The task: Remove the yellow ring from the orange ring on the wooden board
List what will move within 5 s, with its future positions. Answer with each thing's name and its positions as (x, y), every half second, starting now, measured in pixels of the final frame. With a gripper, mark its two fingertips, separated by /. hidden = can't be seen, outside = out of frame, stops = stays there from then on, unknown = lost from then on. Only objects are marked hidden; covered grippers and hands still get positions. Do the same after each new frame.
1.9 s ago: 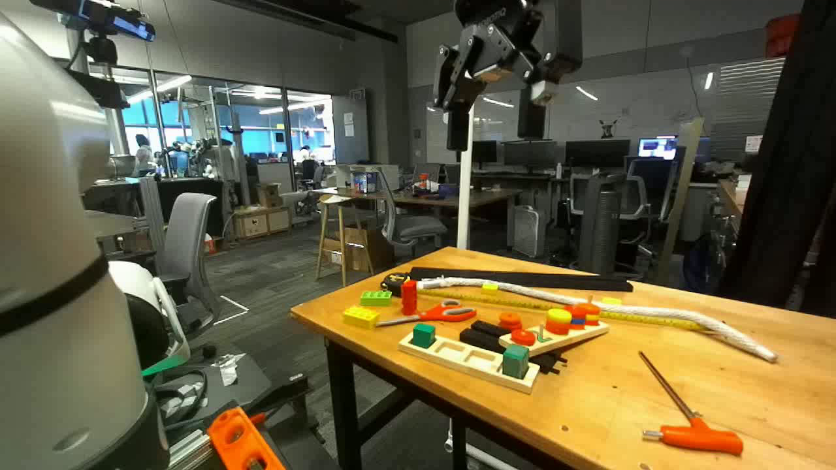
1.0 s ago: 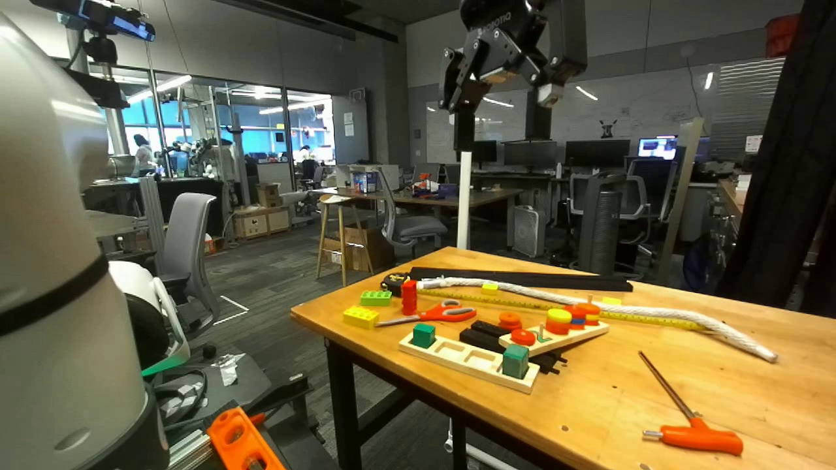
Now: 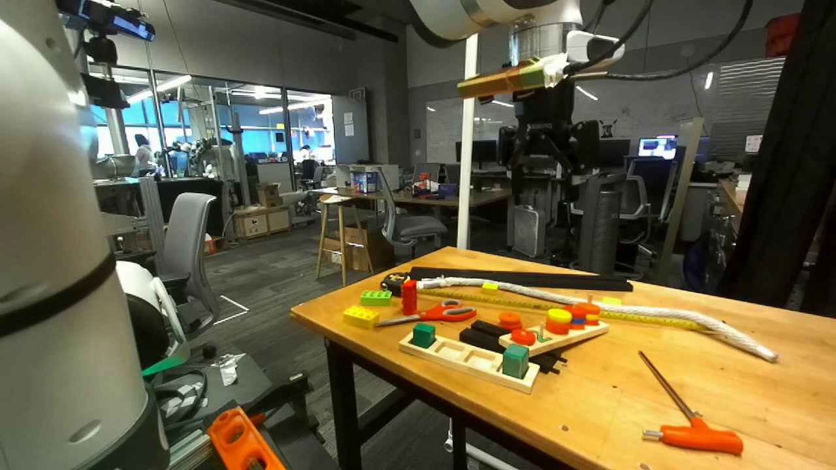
gripper: (572, 200)/(521, 195) (589, 239)/(543, 230) (593, 274)/(547, 261) (595, 307)/(546, 290) (595, 318)/(546, 300) (576, 322)/(530, 301) (576, 323)/(530, 301) (581, 318)/(534, 299) (585, 318)/(536, 301) (578, 320)/(545, 308) (574, 318)/(553, 311)

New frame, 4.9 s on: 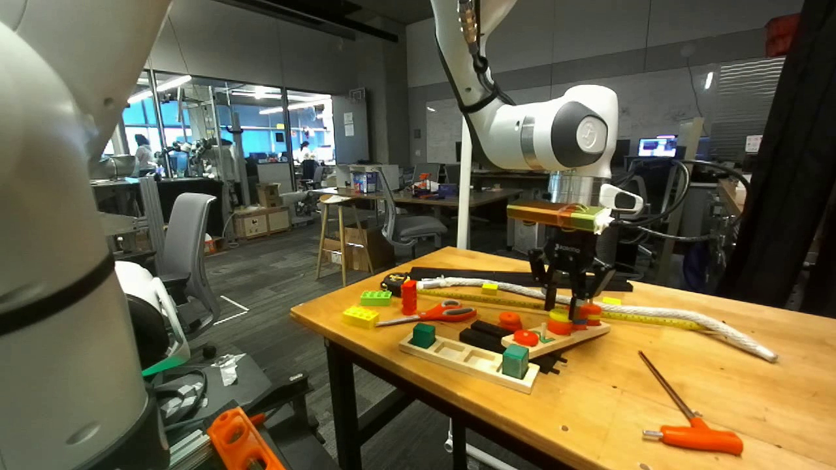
yellow ring: (560, 315) (561, 309) (538, 305) (520, 303) (511, 309) (506, 312) stops
gripper: (574, 318)/(552, 311) (576, 312)/(554, 305) (556, 300)/(535, 295) (530, 304)/(510, 300) (523, 310)/(503, 306) (519, 311)/(497, 306) (533, 310)/(488, 298) (540, 275)/(493, 269) (532, 212)/(487, 219) (502, 203)/(453, 211) (480, 126)/(416, 142)

